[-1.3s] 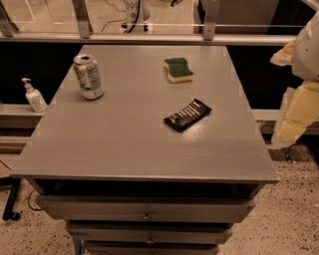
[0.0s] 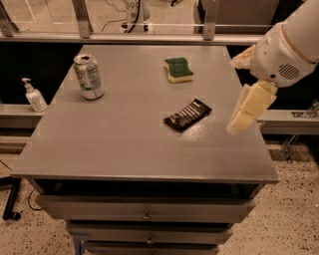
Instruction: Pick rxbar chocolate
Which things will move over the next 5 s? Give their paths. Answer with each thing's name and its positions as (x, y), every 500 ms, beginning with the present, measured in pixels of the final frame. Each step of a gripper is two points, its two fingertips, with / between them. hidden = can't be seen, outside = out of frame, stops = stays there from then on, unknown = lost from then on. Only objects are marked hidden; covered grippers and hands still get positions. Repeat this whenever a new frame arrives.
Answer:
black rxbar chocolate bar: (188, 115) (188, 115) (188, 115) (188, 115) (188, 115) (188, 115) (187, 114) (186, 113) (186, 109) (185, 104) (185, 99)
robot gripper: (230, 130)/(231, 63) (213, 133)/(217, 69) (197, 135)/(203, 75) (185, 135)/(193, 80) (184, 133)/(192, 85) (184, 130)/(191, 91) (185, 123)/(190, 97) (186, 116)/(189, 102) (186, 111)/(188, 100) (186, 105)/(188, 95) (185, 100)/(187, 89)

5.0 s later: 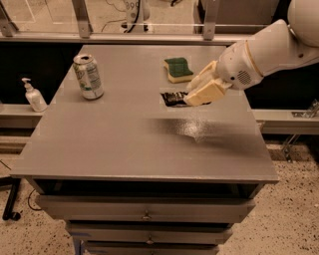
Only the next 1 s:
robot gripper: (185, 100)/(187, 89) (184, 96)/(186, 86) (183, 92)/(185, 83)

